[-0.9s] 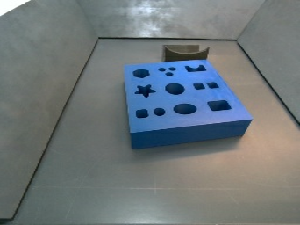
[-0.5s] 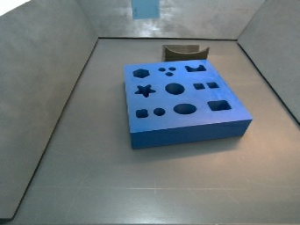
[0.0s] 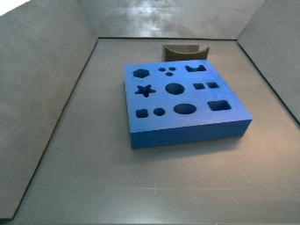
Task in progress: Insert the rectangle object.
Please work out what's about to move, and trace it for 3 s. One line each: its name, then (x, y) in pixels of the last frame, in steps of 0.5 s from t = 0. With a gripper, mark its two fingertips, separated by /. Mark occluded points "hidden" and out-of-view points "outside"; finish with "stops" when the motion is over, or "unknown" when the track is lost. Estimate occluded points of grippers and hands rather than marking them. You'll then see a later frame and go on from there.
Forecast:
light blue rectangular block: hidden (162, 17) (186, 40) (200, 61) (212, 80) (224, 84) (228, 91)
gripper: outside outside (200, 38)/(176, 38) (212, 60)/(190, 61) (223, 79)/(203, 80) (235, 81)/(216, 83) (238, 91)/(220, 93)

